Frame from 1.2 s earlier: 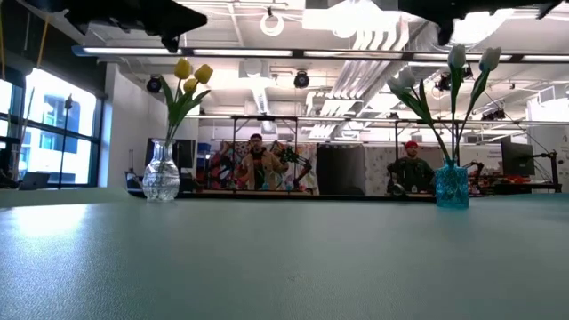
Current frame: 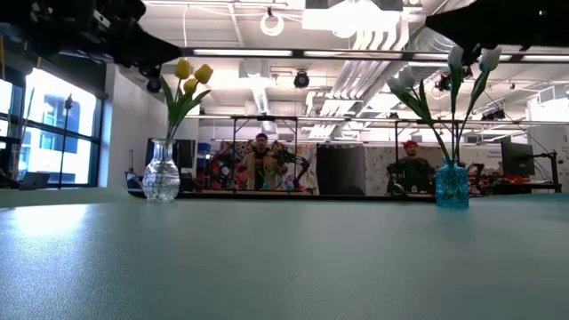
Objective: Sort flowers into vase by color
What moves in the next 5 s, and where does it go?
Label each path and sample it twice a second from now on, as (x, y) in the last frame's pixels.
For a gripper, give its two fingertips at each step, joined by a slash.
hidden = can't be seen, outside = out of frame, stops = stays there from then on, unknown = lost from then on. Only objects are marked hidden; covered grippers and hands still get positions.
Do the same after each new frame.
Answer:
robot's left gripper: (182, 53)/(182, 53) (206, 74)/(206, 74) (178, 67)/(178, 67) (154, 51)/(154, 51) (142, 49)/(142, 49) (157, 68)/(157, 68) (154, 80)/(154, 80) (147, 80)/(147, 80) (146, 77)/(146, 77) (146, 82)/(146, 82) (147, 86)/(147, 86)
robot's right gripper: (423, 21)/(423, 21) (421, 43)/(421, 43) (428, 36)/(428, 36) (429, 36)/(429, 36) (430, 34)/(430, 34) (430, 41)/(430, 41) (444, 31)/(444, 31) (446, 41)/(446, 41) (440, 69)/(440, 69) (446, 63)/(446, 63) (450, 80)/(450, 80)

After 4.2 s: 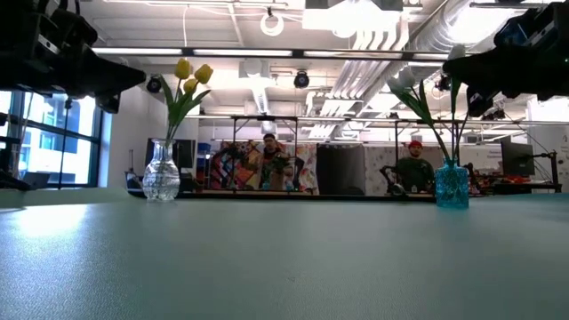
robot's left gripper: (146, 78)/(146, 78) (146, 83)/(146, 83) (147, 94)/(147, 94) (145, 96)/(145, 96) (145, 102)/(145, 102) stops
robot's right gripper: (442, 72)/(442, 72) (448, 81)/(448, 81) stops

